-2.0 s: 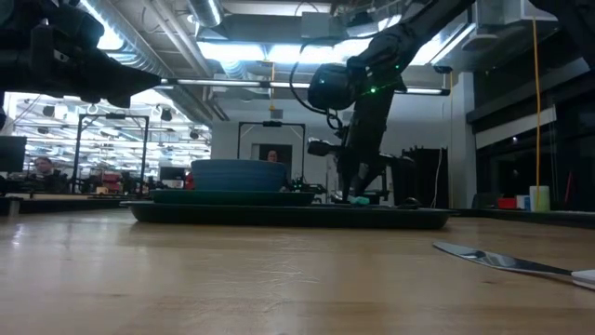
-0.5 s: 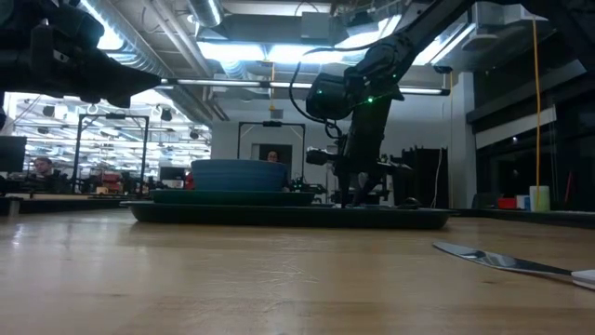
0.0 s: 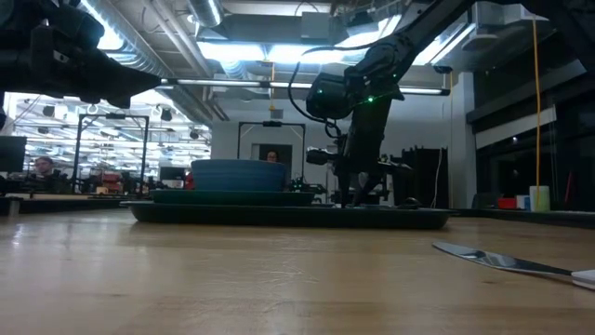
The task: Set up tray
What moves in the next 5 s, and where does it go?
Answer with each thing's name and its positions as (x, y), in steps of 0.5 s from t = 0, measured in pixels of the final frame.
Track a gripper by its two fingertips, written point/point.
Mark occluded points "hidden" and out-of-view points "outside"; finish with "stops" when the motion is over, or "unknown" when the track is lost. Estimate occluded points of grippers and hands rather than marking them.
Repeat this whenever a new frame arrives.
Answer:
robot's right gripper: (341, 210)/(349, 212) (338, 205)/(346, 207) (341, 179)/(348, 179) (340, 147)/(342, 147) (371, 103)/(371, 104) (477, 72)/(478, 72) (587, 33)/(587, 34) outside outside outside (584, 190)/outside

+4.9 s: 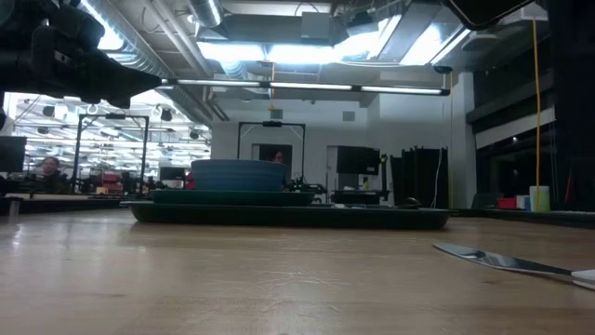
white-handled table knife: (569, 274) (569, 274) (570, 273) (568, 271) (566, 269) (564, 264) (562, 259) (502, 89) (475, 158) (443, 156) (406, 126)
robot's right gripper: (586, 189)/outside outside outside outside outside outside outside (513, 109)/(514, 110) (467, 177)/(468, 177) (430, 163)/(431, 163) (393, 121)/(395, 122)

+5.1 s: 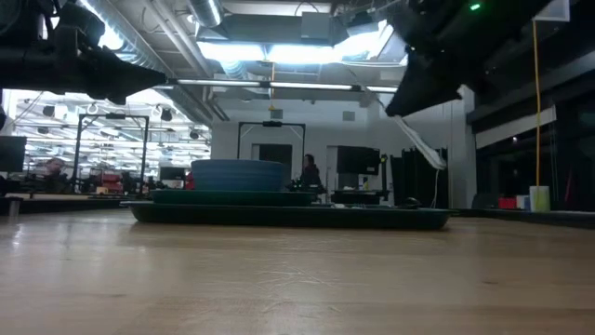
white-handled table knife: (398, 119) (394, 142) (391, 165) (396, 194) (398, 206) stops
robot's right gripper: (389, 120)/(390, 120) (379, 134)/(381, 134) (381, 158)/(383, 159) (385, 194)/(387, 194) (386, 210)/(388, 210) (385, 210)/(391, 211) (381, 205)/(390, 208) (378, 158)/(384, 160) (345, 131)/(345, 131) (374, 106)/(374, 106) (409, 88)/(409, 88)

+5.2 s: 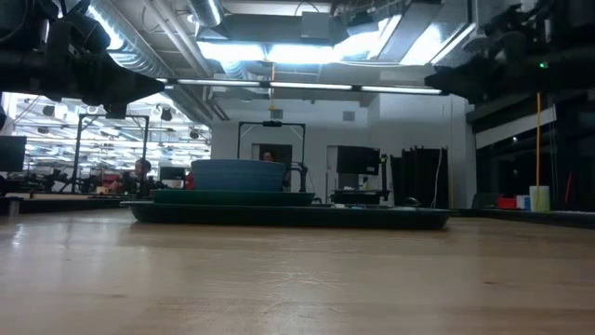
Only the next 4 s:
robot's right gripper: (423, 82)/(423, 82) (441, 103)/(440, 104) (441, 105)/(441, 106) (465, 90)/(464, 91) (520, 62)/(518, 63) (533, 55)/(531, 56) stops

